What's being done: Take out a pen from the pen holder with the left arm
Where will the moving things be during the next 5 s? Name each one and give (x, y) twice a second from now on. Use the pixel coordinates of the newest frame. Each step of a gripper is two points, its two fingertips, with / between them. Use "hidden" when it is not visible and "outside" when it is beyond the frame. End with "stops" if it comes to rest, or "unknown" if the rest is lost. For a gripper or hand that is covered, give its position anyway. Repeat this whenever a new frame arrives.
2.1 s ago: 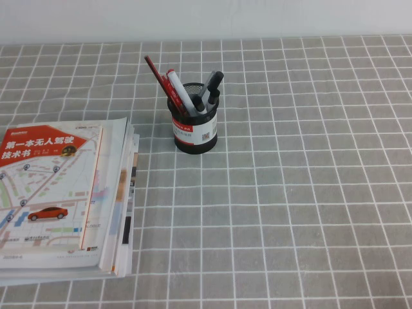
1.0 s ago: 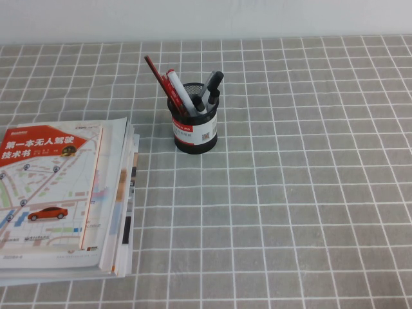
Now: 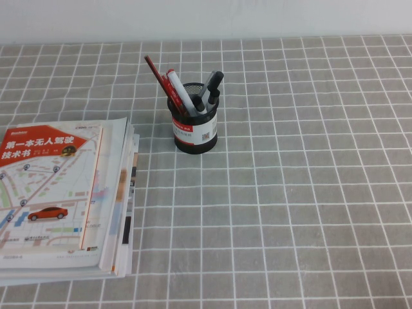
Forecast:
dark red pencil: (174, 99) (174, 99) (174, 99) (174, 99) (174, 99) (176, 100) (165, 62) (145, 0) (93, 131) (146, 191) (255, 194)
black robot gripper: outside outside outside outside (144, 50)/(162, 66) (154, 61)/(163, 69) outside outside (91, 61)/(95, 66) (142, 130)/(146, 136) (250, 136)/(254, 142)

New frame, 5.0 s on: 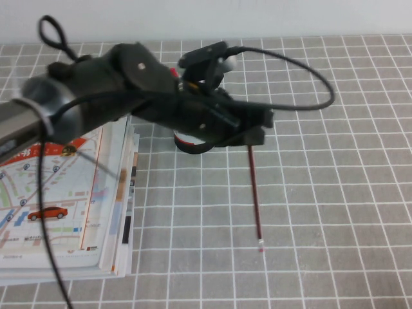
dark red pencil: (255, 194) (282, 203) (294, 208) (301, 210) (325, 212) stops
black robot gripper: (250, 136)/(254, 142) (277, 146)/(281, 152) (289, 153)/(293, 158) (289, 155)/(297, 159) (292, 140)/(315, 140) (321, 68)/(339, 89) (230, 126)/(226, 186) outside outside outside outside

